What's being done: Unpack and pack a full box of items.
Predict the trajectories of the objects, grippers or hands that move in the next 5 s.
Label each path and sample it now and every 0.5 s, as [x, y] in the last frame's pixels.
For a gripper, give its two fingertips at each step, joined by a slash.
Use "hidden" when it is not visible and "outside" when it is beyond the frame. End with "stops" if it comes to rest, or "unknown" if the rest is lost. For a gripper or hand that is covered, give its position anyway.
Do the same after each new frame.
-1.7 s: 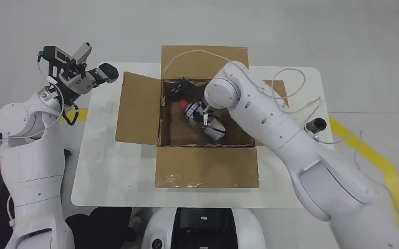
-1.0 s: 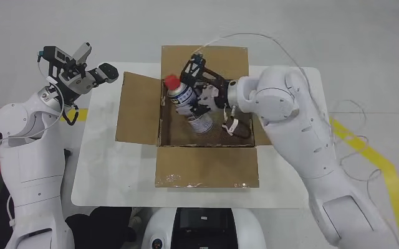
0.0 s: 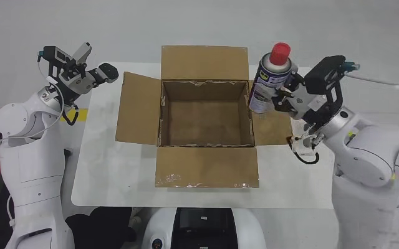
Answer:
blue spray can with red cap: [269, 80] [307, 100] [322, 108] [322, 108] [325, 128] [328, 149] [323, 159] [323, 157] [325, 154] [323, 152] [320, 154]
robot's right gripper: [254, 85]/[276, 66] [301, 104]/[326, 88] [306, 109]/[332, 94] [306, 109]/[332, 94] [307, 133]/[329, 116] [316, 151]/[340, 136] [310, 159]/[336, 148] [308, 158]/[332, 149] [313, 152]/[337, 146] [312, 149]/[334, 144] [306, 154]/[333, 147]

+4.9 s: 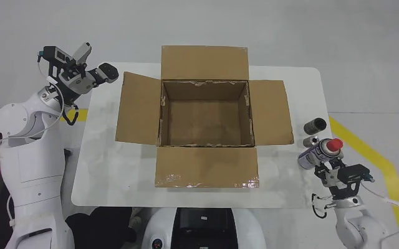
blue spray can with red cap: [320, 154] [320, 156] [320, 158] [320, 159] [319, 156] [325, 153] [353, 139] [328, 117] [276, 116] [250, 112] [241, 111]
robot's right gripper: [309, 152]/[332, 147] [305, 160]/[344, 152] [301, 171]/[339, 162] [301, 161]/[337, 153] [305, 154]/[329, 149] [318, 152]/[337, 146] [345, 139]/[365, 130] [321, 119]/[341, 102] [261, 122]/[278, 100] [235, 119]/[252, 98] [235, 118]/[252, 96]

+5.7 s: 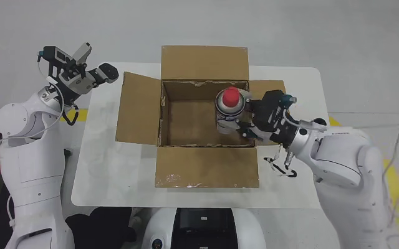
blue spray can with red cap: [229, 110] [215, 114] [206, 119] [204, 126] [202, 133] [201, 135] [199, 137] stops
robot's right gripper: [218, 120]/[231, 96] [204, 120]/[212, 97] [198, 130]/[202, 109] [200, 139]/[203, 120] [198, 145]/[200, 119] [189, 137]/[198, 100] [195, 132]/[212, 91] [234, 131]/[260, 93] [267, 132]/[300, 101] [273, 138]/[307, 106] [268, 139]/[301, 105]

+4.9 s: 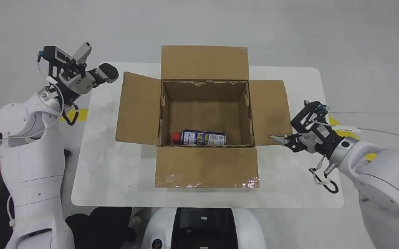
small silver socket: hidden hidden [311, 141] [311, 141] [311, 141] [311, 141] [311, 141] [313, 142] [326, 141] [338, 124] [314, 110]
robot's right gripper: [268, 139]/[301, 105] [271, 137]/[305, 105] [302, 143]/[338, 120] [301, 147]/[332, 133] [303, 146]/[334, 136] [299, 146]/[328, 137] [301, 143]/[317, 138] [306, 141]/[315, 139] [320, 141]/[330, 138] [333, 124]/[344, 120] [311, 107]/[323, 97]

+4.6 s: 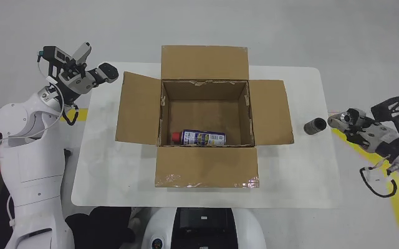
small silver socket: [340, 120] [307, 107] [256, 116] [226, 113] [207, 109] [195, 108] [189, 109] [193, 112] [194, 116] stops
robot's right gripper: [332, 119]/[343, 114] [298, 109]/[309, 99] [245, 123]/[254, 110] [217, 119]/[224, 107] [199, 114]/[205, 103] [184, 114]/[191, 105] [181, 114]/[187, 104] [187, 115]/[193, 107] [186, 120]/[193, 111] [180, 127]/[199, 98] [185, 132]/[207, 97]

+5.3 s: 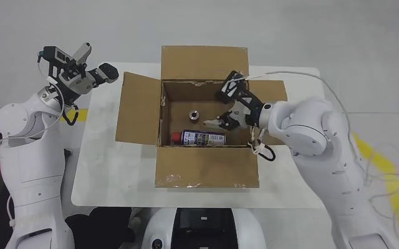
dark metal cylinder: hidden hidden [315, 126] [315, 126] [315, 126] [315, 126] [315, 126] [314, 126] [314, 125] [318, 121] [322, 111]
robot's right gripper: [204, 126]/[228, 90] [238, 121]/[266, 91] [278, 120]/[309, 100] [295, 123]/[327, 110] [304, 123]/[335, 117] [303, 126]/[332, 122] [302, 127]/[325, 124] [304, 124]/[319, 122] [307, 122]/[320, 120] [306, 122]/[320, 119] [321, 109]/[338, 103]

